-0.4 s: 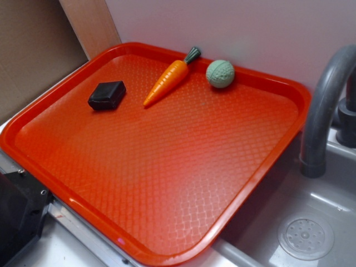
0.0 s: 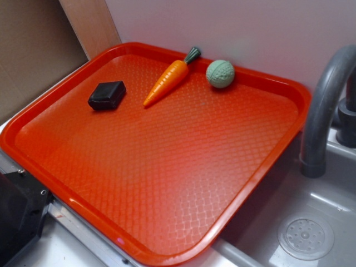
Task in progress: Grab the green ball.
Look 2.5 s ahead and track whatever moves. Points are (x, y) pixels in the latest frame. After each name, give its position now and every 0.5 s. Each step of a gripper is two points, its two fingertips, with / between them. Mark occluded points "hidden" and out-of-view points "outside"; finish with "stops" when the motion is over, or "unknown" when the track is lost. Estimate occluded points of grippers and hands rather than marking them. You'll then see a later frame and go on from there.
green ball: (220, 74) (220, 74) (220, 74) (223, 75) (218, 73) (212, 72)
robot's right gripper: outside (86, 28)/(106, 47) (169, 41)/(187, 59) (207, 69)/(227, 83) (218, 76)/(235, 84) (210, 79)/(226, 85)

